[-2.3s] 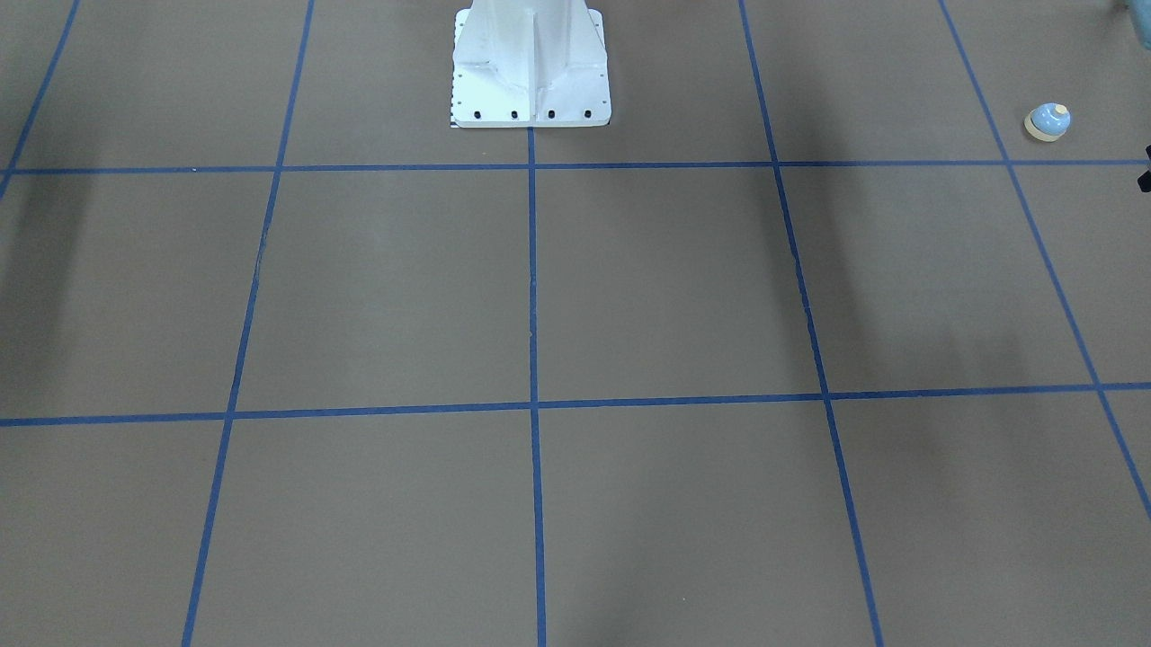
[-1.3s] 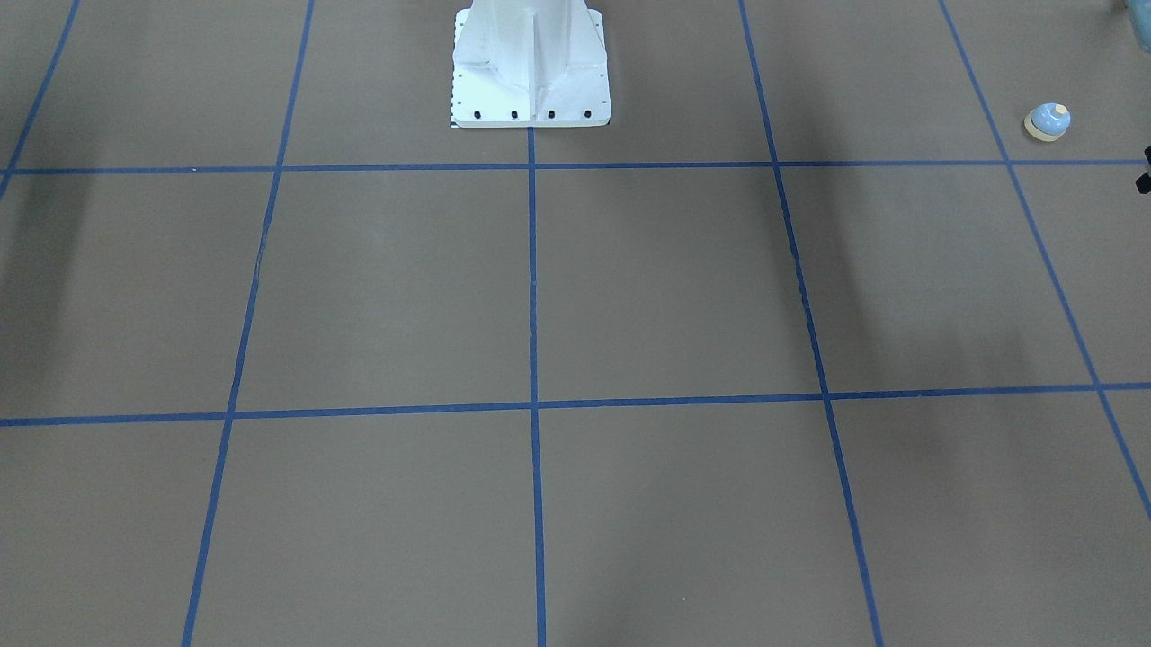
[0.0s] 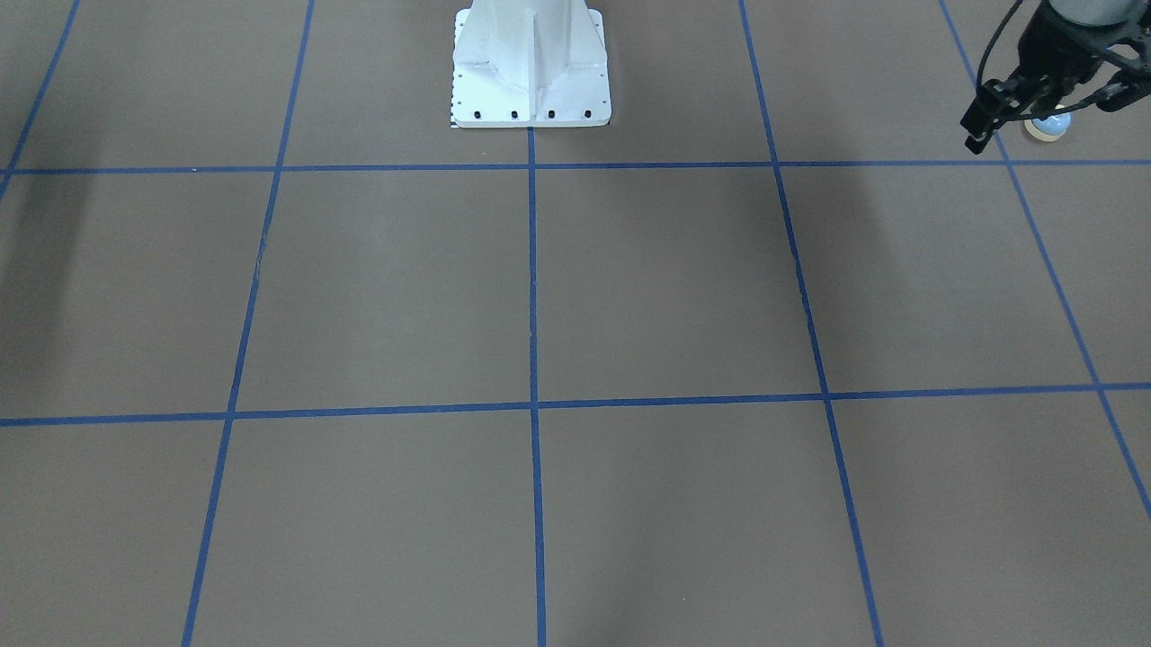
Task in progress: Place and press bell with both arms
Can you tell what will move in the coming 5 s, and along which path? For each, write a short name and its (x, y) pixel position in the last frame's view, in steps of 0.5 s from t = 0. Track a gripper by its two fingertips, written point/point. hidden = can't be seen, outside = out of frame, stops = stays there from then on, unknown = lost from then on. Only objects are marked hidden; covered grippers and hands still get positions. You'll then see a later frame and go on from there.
light blue bell: (1048, 122) (1048, 122) (1048, 122) (1048, 122) (1048, 122) (1048, 122) (1048, 122) (1054, 118) (1076, 104) (1097, 90) (1116, 75)
robot's left gripper: (1034, 119)/(973, 150) (989, 99)/(955, 151) (993, 86)/(986, 140) (989, 87)/(1000, 134) (1013, 88)/(1030, 130) (1031, 99)/(1048, 141) (1047, 100)/(1063, 142) (1053, 104)/(1067, 145) (1053, 107)/(1066, 143) (1067, 102)/(1078, 131) (1136, 57)/(1143, 91)

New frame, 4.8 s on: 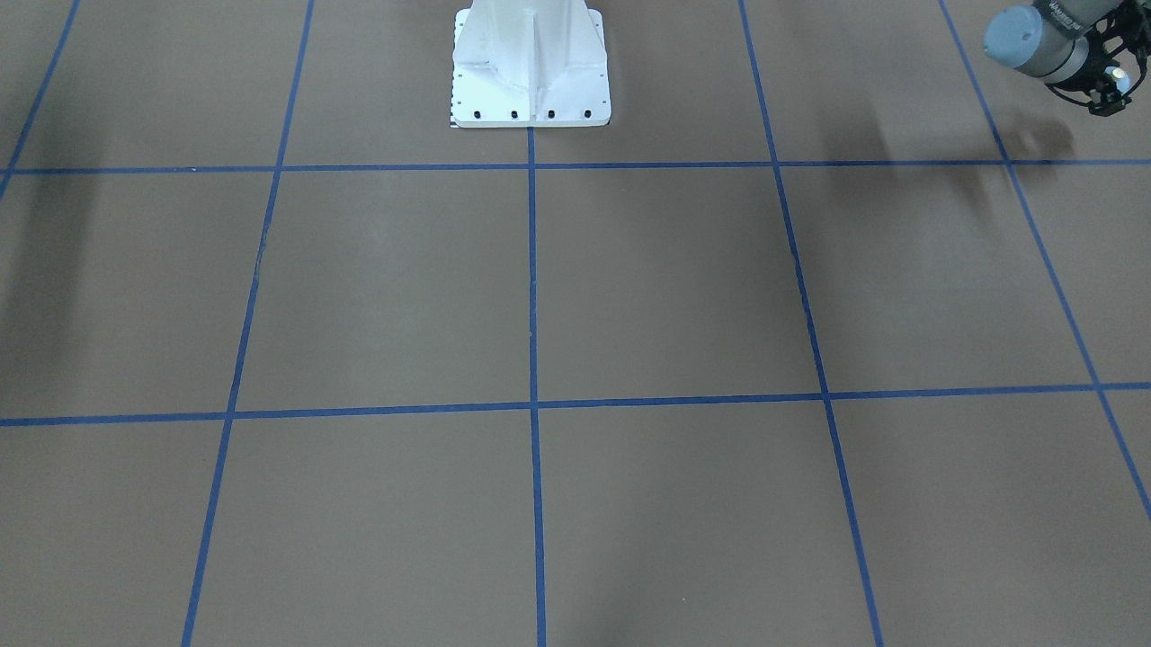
light blue bell: (1111, 81) (1126, 61) (1109, 110) (1076, 195) (1021, 267) (895, 293) (769, 319) (657, 342) (581, 356) (544, 367) (533, 373)
robot's left gripper: (1116, 72)/(1126, 104) (1144, 40)/(1145, 77) (1095, 88)/(1089, 127) (1088, 182)/(1074, 224) (1061, 277)/(1028, 317) (992, 347)/(942, 370) (837, 367)/(782, 370) (670, 368)/(619, 361) (593, 381)/(544, 373) (559, 387)/(512, 380) (546, 399)/(500, 394)
robot's right gripper: outside outside outside outside outside outside outside outside outside (92, 317)/(4, 328) (148, 322)/(62, 332)

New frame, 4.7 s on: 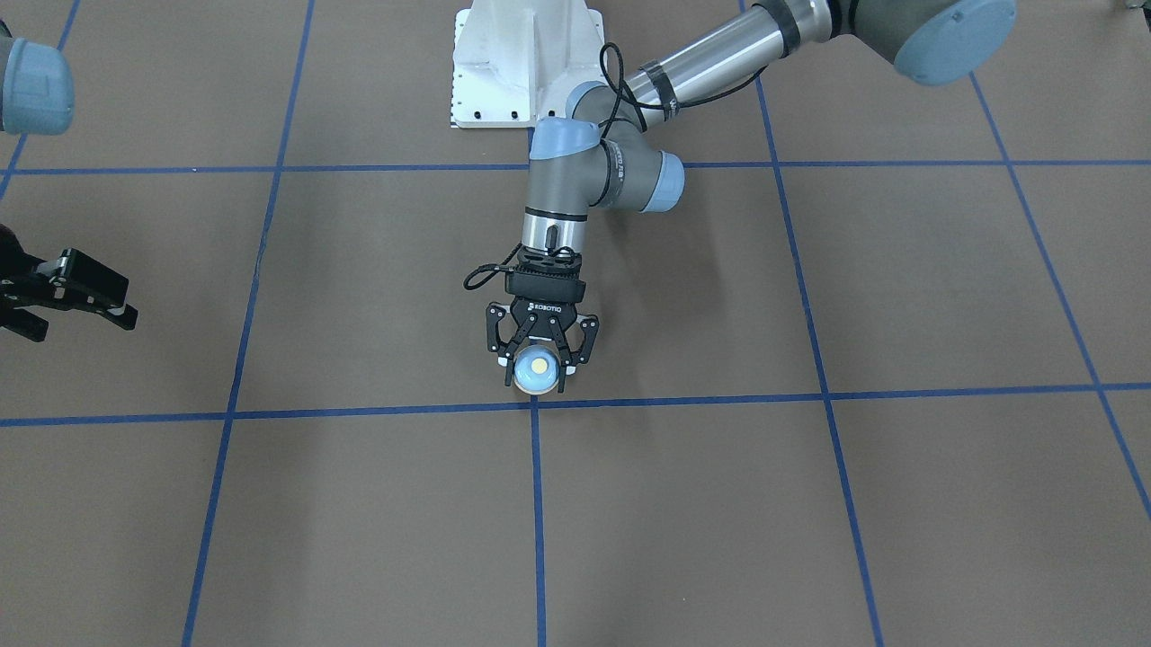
robot's left gripper: (554, 392)/(508, 386) (542, 402)/(497, 396) (549, 400)/(485, 392) (548, 413)/(478, 400) (650, 452)/(575, 444) (815, 460)/(742, 456) (916, 443)/(846, 442) (947, 439)/(877, 439) stops
robot's right gripper: (126, 318)/(39, 328) (152, 323)/(67, 333) (155, 325)/(78, 334) (190, 327)/(167, 328) (265, 325)/(265, 325) (386, 333)/(386, 333) (485, 357)/(485, 357) (518, 369)/(518, 369) (517, 379)/(517, 379) stops

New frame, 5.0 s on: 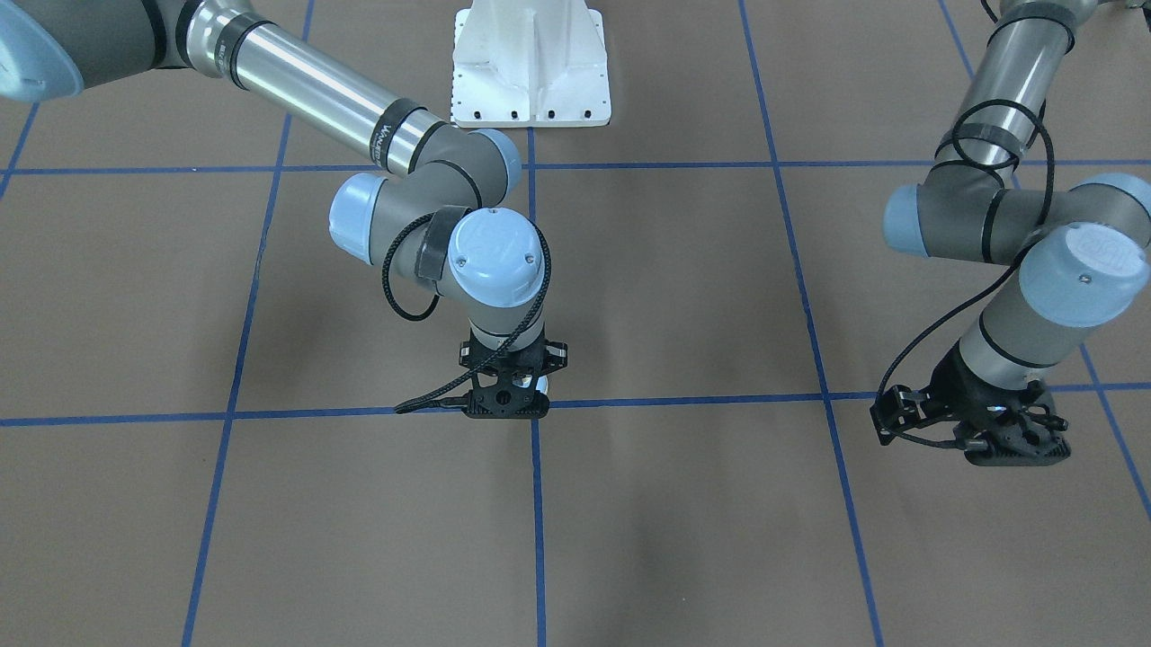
robot's left gripper: (954, 440)/(883, 439) (957, 440)/(885, 439) (1001, 422)/(929, 421) (1106, 379)/(1030, 373) outside outside outside outside outside stops
robot's right gripper: (512, 378)/(512, 378) (520, 375)/(520, 375) (443, 353)/(420, 353) (273, 328)/(195, 333) (55, 293)/outside outside outside outside outside outside outside

